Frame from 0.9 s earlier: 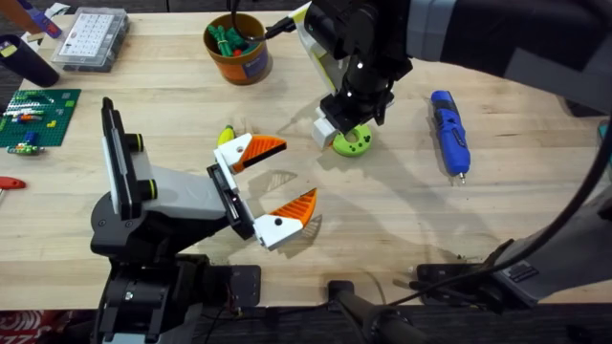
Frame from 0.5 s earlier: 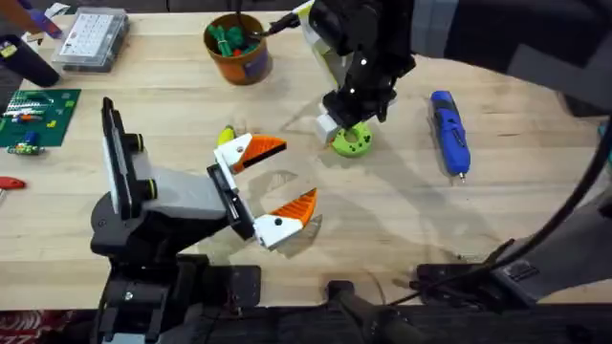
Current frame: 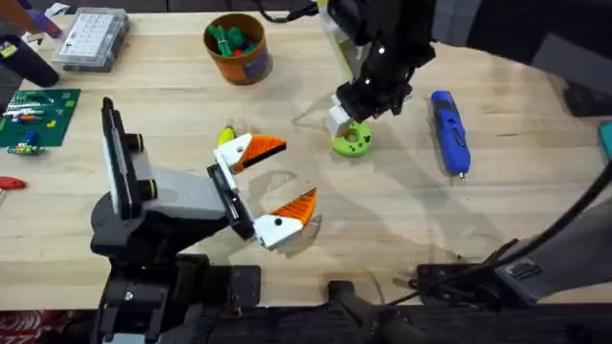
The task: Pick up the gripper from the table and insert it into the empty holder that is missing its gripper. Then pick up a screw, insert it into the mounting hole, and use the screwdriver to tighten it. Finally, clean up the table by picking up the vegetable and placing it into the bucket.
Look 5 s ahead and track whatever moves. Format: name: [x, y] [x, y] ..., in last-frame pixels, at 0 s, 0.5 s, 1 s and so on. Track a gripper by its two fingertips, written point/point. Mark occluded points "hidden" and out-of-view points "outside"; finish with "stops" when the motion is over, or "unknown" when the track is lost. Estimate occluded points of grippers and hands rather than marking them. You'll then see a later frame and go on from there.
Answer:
robot's right gripper: [344, 131]/[371, 115] [351, 133]/[380, 118] [358, 139]/[387, 127] [355, 140]/[384, 132] [353, 140]/[383, 135] [351, 143]/[380, 140] [350, 142]/[379, 138] [356, 141]/[374, 138] [359, 140]/[371, 139] [363, 140]/[368, 139] [366, 139]/[366, 139]

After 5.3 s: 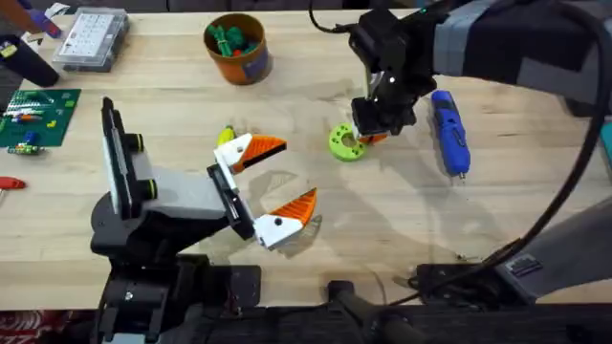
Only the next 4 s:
robot's right gripper: [366, 139]/[366, 139] [367, 135]/[367, 135] [375, 129]/[375, 129] [377, 126]/[377, 126] [382, 96]/[382, 96] [368, 72]/[368, 72] [337, 88]/[337, 88] [309, 83]/[309, 83] [268, 90]/[268, 90]

